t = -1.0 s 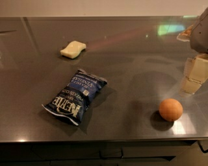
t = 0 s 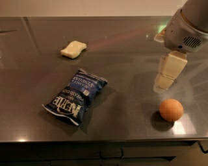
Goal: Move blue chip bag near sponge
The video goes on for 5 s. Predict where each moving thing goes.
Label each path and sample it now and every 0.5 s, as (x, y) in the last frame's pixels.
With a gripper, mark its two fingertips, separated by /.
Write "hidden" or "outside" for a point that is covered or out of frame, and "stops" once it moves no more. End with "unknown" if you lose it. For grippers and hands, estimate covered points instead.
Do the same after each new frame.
blue chip bag: (76, 96) (76, 96) (76, 96) (76, 96) (76, 96) (76, 96) (76, 96) (78, 90) (83, 78) (83, 62) (81, 51)
robot gripper: (159, 91)/(156, 39) (136, 91)/(136, 43) (115, 94)/(118, 51) (103, 99)/(106, 58) (95, 104)/(98, 64) (91, 105)/(94, 72) (90, 101)/(92, 83) (92, 92)/(94, 86) (96, 77)/(97, 73) (96, 61)/(97, 58) (93, 50)/(94, 47)

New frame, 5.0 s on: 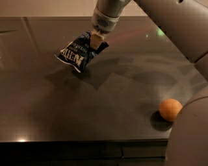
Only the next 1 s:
blue chip bag: (81, 51) (80, 51) (85, 58)
robot gripper: (93, 50)/(94, 47) (90, 48)/(91, 44) (88, 51)/(90, 44)

